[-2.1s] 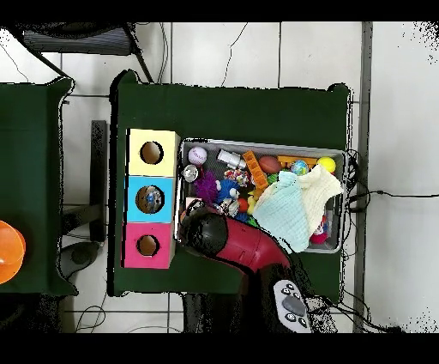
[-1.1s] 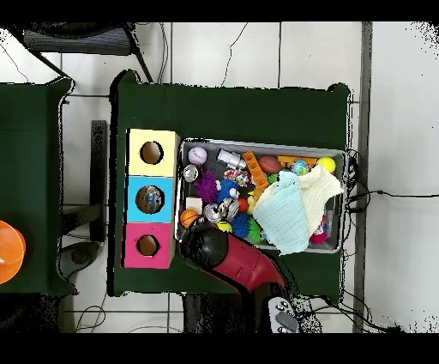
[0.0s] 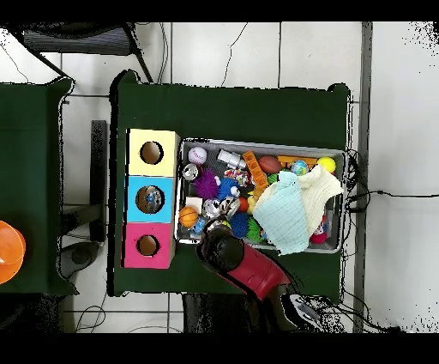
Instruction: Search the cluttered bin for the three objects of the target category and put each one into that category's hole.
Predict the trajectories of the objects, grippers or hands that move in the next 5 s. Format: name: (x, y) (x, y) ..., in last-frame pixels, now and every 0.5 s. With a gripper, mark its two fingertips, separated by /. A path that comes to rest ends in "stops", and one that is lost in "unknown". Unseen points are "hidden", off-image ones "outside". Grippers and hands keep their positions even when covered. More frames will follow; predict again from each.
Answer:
small orange basketball: (188, 216) (188, 214) (188, 216) (188, 216) (189, 214) (189, 211) (189, 211) (188, 211) (187, 211) (183, 211) (182, 209)
gripper: (215, 226)/(224, 236) (208, 225)/(217, 235) (199, 226)/(207, 236) (200, 224)/(208, 234) (201, 219)/(207, 230) (201, 213)/(207, 223) (200, 214)/(205, 223) (201, 216)/(204, 222) (200, 219)/(203, 224) (195, 221)/(198, 226) (196, 217)/(199, 223)

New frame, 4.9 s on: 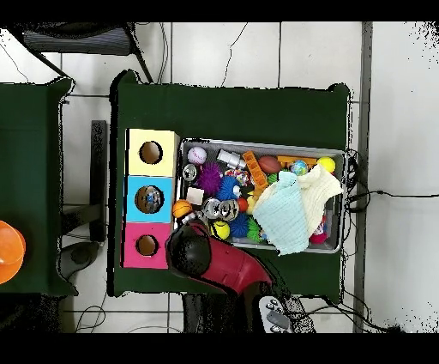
small orange basketball: (182, 209) (185, 204) (194, 194) (189, 202) hidden hidden (189, 203) stops
gripper: (195, 218)/(199, 223) (199, 209)/(203, 214) (211, 197)/(215, 201) (214, 192)/(219, 196) (188, 195)/(194, 200) (177, 196)/(183, 200) (161, 195)/(166, 199) (142, 201)/(148, 205) (143, 196)/(155, 205) (152, 186)/(164, 195) (158, 180)/(170, 190)

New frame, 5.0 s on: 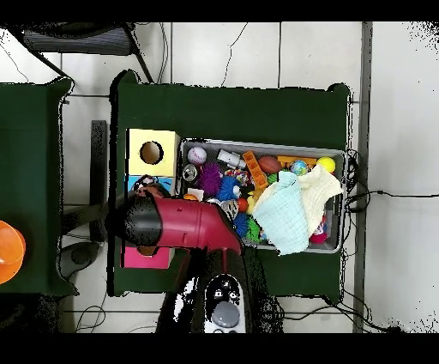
cream cloth: (310, 196) (310, 196) (310, 196) (310, 196) (310, 196) (310, 196) (310, 196) (310, 196) (310, 196) (310, 196) (302, 193)
gripper: (158, 180)/(170, 190) (207, 161)/(217, 173) (253, 157)/(263, 169) (269, 170)/(278, 180) (269, 179)/(279, 187) (283, 182)/(293, 190) (297, 190)/(308, 198) (292, 200)/(303, 208) (293, 199)/(299, 204) (294, 200)/(296, 202) (286, 195)/(289, 197)

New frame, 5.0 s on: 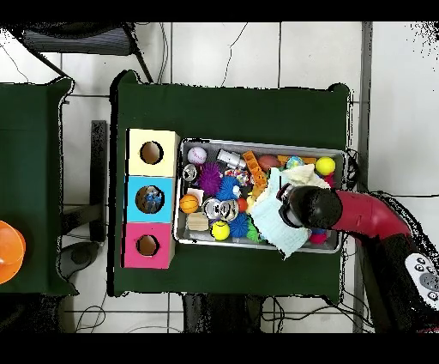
light blue cloth: (279, 214) (258, 205) (226, 198) (204, 196) stops
cream cloth: (302, 193) (277, 180) (244, 178) (226, 177) stops
gripper: (288, 197)/(291, 199) (272, 190)/(275, 192) (242, 189)/(245, 191) (218, 192)/(221, 194) (207, 192)/(221, 199) (212, 192)/(226, 200) (248, 184)/(260, 193) (281, 198)/(292, 207) (286, 212)/(296, 220) (287, 215)/(298, 222) (302, 204)/(313, 210)

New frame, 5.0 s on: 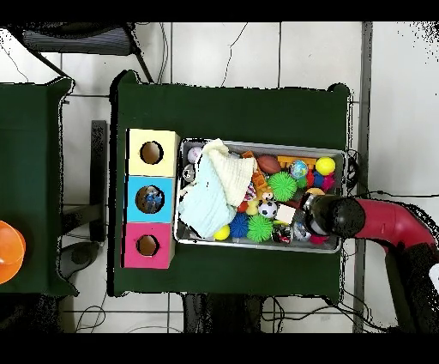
clear capsule with pale blue toy: (302, 231) (301, 232) (298, 233) (296, 233) (295, 233) (297, 234) (303, 233) (305, 227) (292, 213) (265, 202) (218, 195)
gripper: (306, 202)/(317, 209) (305, 211)/(317, 216) (296, 224)/(307, 229) (296, 224)/(307, 229) (299, 225)/(303, 227) (301, 225)/(305, 227) (308, 227)/(313, 229) (314, 221)/(319, 223) (306, 206)/(311, 208) (273, 193)/(277, 195) (222, 186)/(227, 187)

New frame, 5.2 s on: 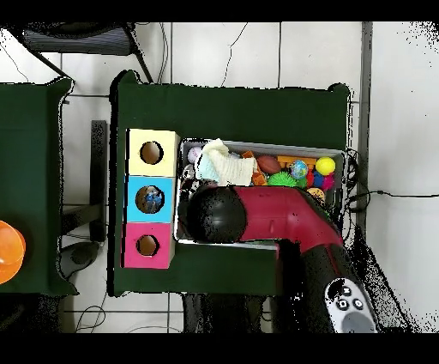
clear capsule with pale blue toy: (196, 194) (158, 197) (152, 196) (152, 196) (151, 197) (151, 197) (152, 195) (157, 190) (171, 183) (185, 177) (187, 174)
gripper: (205, 188)/(210, 189) (176, 199)/(181, 201) (163, 203)/(167, 205) (162, 205)/(166, 207) (160, 210)/(163, 213) (156, 209)/(160, 211) (158, 200)/(162, 202) (157, 181)/(163, 185) (156, 176)/(169, 185) (157, 175)/(170, 185) (184, 167)/(196, 177)

